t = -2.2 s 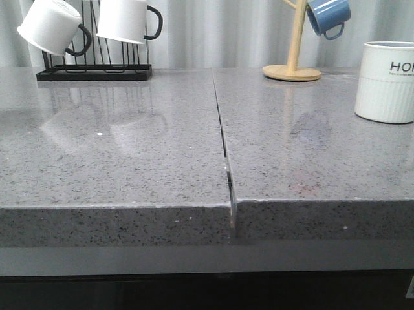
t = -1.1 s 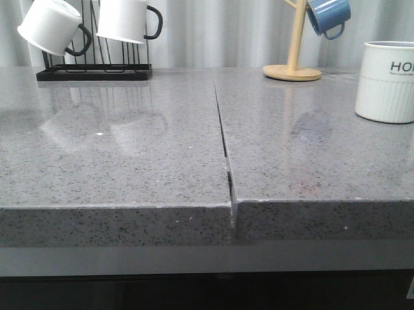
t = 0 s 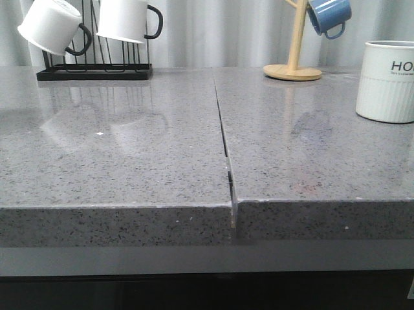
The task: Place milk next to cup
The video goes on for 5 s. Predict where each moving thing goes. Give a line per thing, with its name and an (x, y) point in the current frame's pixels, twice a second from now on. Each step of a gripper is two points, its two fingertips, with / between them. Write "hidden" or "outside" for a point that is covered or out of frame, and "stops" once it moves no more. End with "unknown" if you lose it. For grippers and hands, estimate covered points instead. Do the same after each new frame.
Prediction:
white ribbed HOME mug: (393, 82) (377, 71) (361, 60) (339, 53) (294, 65) (250, 77) (215, 87) stops
robot's right gripper: outside outside outside (342, 71)/(344, 71) (256, 72)/(258, 72) (244, 90)/(253, 90) (258, 90)/(283, 89) (405, 30)/(405, 30) outside stops

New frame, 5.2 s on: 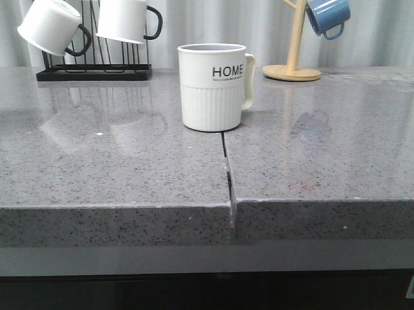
blue and white milk carton: hidden hidden hidden hidden hidden hidden hidden (100, 41) (106, 44) (117, 50) (128, 56)
robot's left gripper: outside outside outside outside outside outside outside outside outside (111, 17)/(148, 9) (105, 8)/outside

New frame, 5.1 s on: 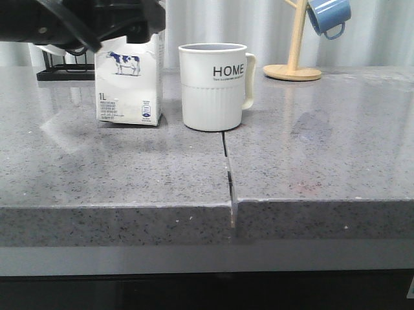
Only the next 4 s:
robot's left gripper: (99, 4)/outside outside outside stops

